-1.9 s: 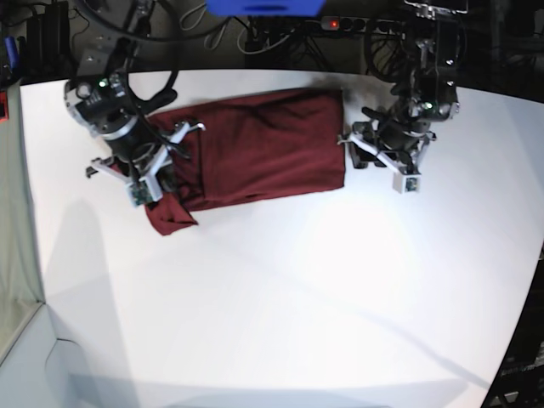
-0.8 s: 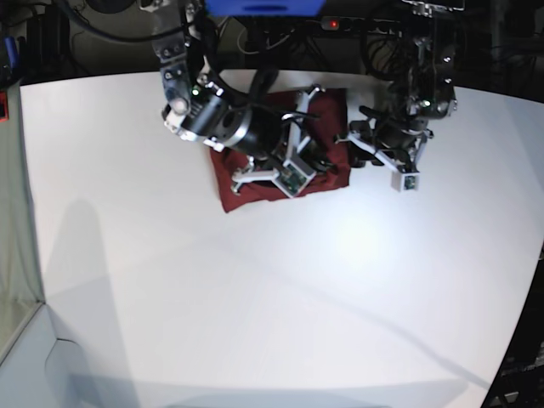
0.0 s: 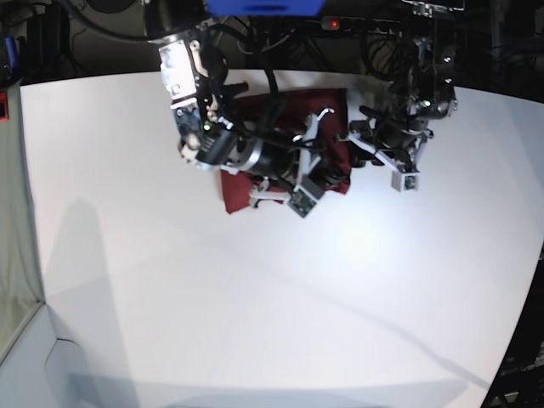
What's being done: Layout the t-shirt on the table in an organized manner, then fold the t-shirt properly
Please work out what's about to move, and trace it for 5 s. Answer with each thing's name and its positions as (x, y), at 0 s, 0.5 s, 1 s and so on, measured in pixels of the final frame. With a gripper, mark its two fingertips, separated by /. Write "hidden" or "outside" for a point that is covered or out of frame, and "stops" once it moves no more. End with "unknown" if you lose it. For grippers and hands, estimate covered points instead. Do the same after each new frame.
robot's left gripper: (370, 164)/(352, 165) (386, 150)/(367, 149) (417, 135)/(400, 135) (420, 135)/(402, 135) (420, 137)/(403, 137) (434, 145)/(416, 145) (465, 150)/(448, 152) (467, 144)/(450, 147) stops
robot's right gripper: (340, 180)/(338, 182) (361, 166)/(340, 193) (304, 148)/(281, 171) (307, 122)/(286, 144) (303, 129)/(302, 130) (351, 81)/(350, 82) (334, 122)/(322, 142) (314, 196)/(298, 220) (328, 180)/(311, 206) (325, 190)/(322, 194) (350, 209)/(348, 212)

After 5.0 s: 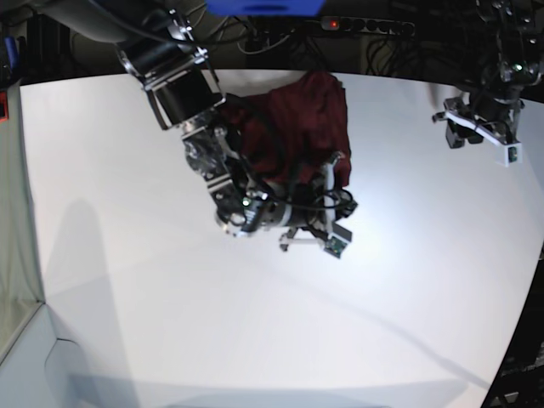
dark red t-shirt: (280, 143) (280, 143) (280, 143) (280, 143) (280, 143) (266, 145) (255, 151) (240, 167) (215, 177) (195, 176) (197, 181)
robot's left gripper: (467, 145)/(450, 148) (467, 145)/(450, 148) (451, 158)/(423, 167) (365, 161)/(332, 162) (360, 151)/(325, 155) (324, 156)/(285, 157) (309, 168)/(294, 170) (272, 197)/(264, 193) (204, 239)/(199, 232) (182, 212)/(181, 204) (189, 225)/(188, 217)
robot's right gripper: (350, 209)/(348, 212) (360, 211)/(358, 214) (275, 262)/(248, 290) (215, 223)/(185, 250) (208, 218)/(179, 246) (208, 219)/(179, 247) (148, 238)/(116, 258) (75, 236)/(41, 245) (35, 206)/(2, 210) (12, 168)/outside (18, 153)/outside

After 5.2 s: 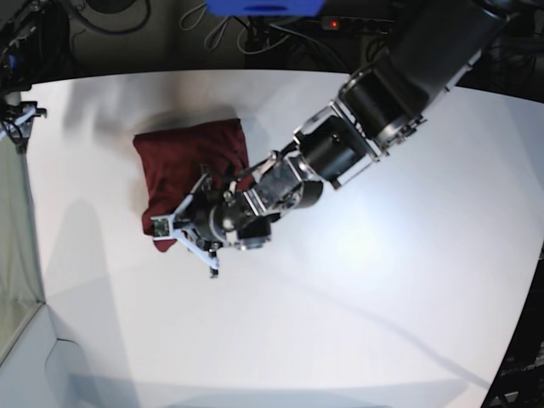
robot's left gripper: (188, 226)/(187, 214) (188, 268)/(185, 224) (197, 340)/(177, 291) (406, 303)/(387, 290) (457, 211)/(457, 211) (440, 160)/(440, 160) (439, 142)/(439, 142) (399, 83)/(399, 83) (358, 15)/(358, 15) outside (359, 21)/(359, 21)
robot's right gripper: (24, 152)/outside (24, 146)/outside (29, 140)/outside (103, 142)/(70, 146) (166, 152)/(165, 152) (205, 145)/(204, 145) (189, 161)/(188, 161) (126, 125)/(124, 126) (81, 55)/(80, 55) (140, 7)/(139, 7) (195, 11)/(194, 10)

